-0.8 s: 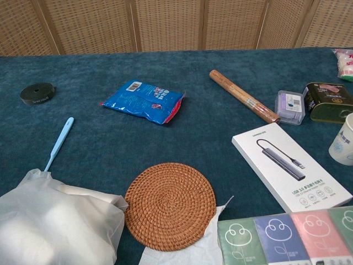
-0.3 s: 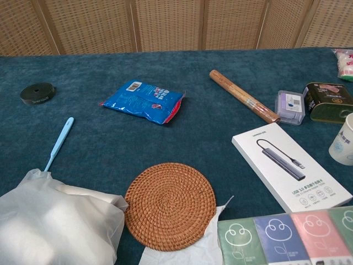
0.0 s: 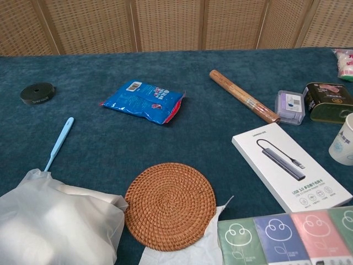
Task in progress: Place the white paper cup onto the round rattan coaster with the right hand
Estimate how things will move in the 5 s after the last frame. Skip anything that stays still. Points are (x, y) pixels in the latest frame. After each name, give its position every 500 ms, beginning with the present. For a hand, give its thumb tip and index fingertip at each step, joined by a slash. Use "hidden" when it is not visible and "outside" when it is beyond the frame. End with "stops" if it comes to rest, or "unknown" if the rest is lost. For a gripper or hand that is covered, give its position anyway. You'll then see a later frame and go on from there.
white paper cup: (349, 139) (349, 139) (349, 139) (350, 141) (348, 139) (328, 122) (279, 112) (225, 131) (186, 150) (165, 165) (159, 177)
right robot hand: outside (352, 130)/(326, 83) (352, 139)/(329, 95) (352, 147)/(331, 113) (351, 146)/(329, 127) (329, 130)/(303, 111) (277, 121)/(246, 103) (223, 141)/(189, 126) (184, 162)/(150, 147) (163, 179)/(131, 164) (158, 191)/(128, 177)

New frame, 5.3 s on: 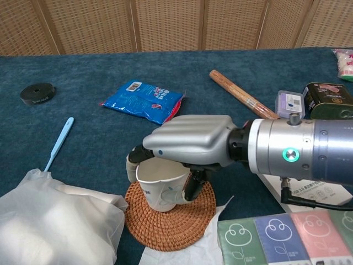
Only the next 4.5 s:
white paper cup: (163, 181) (171, 179) (175, 180) (179, 181) stops
right robot hand: (163, 195)/(133, 181) (172, 196)/(136, 178) (177, 199)/(133, 173) (182, 203)/(129, 168) (184, 214)/(132, 170) (181, 215)/(132, 153) (176, 150)/(146, 92) (247, 93)/(227, 43) outside outside

